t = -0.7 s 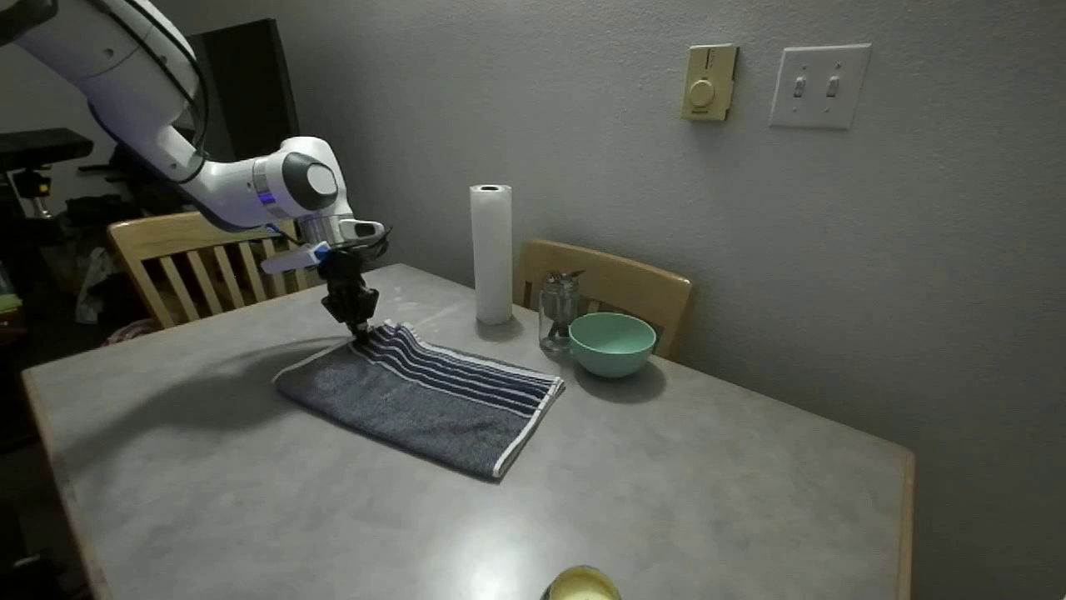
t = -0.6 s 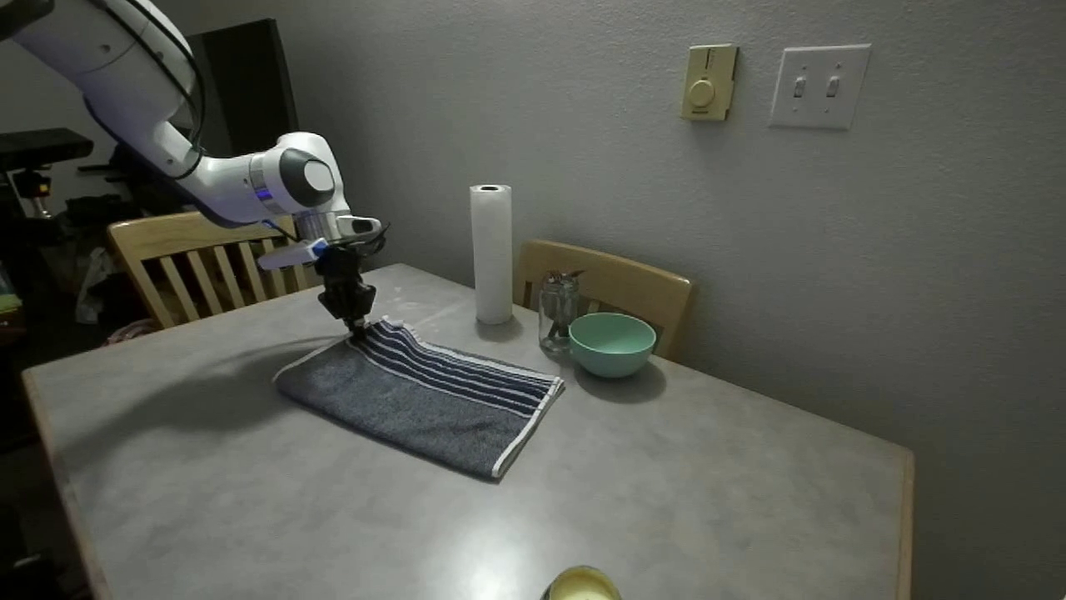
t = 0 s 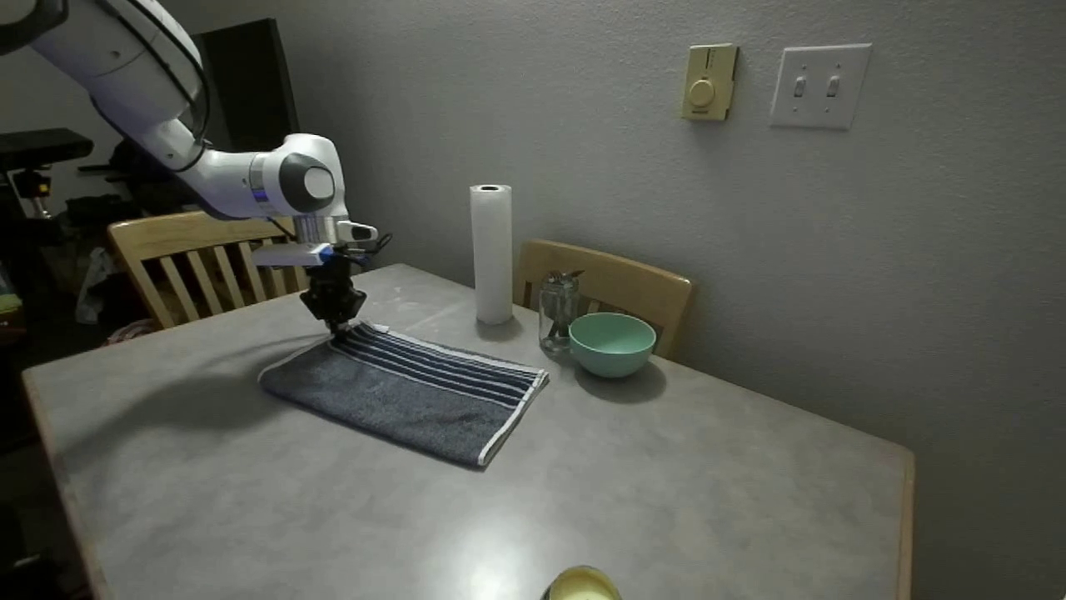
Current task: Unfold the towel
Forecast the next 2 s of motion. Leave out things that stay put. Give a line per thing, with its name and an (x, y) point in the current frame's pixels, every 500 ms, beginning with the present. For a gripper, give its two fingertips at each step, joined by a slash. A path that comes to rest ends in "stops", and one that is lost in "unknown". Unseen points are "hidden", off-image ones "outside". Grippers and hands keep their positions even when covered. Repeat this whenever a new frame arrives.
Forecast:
gripper: (341, 339)/(340, 339) (346, 348)/(326, 346) (360, 324)/(319, 321) (378, 290)/(336, 286) (381, 288)/(339, 284)

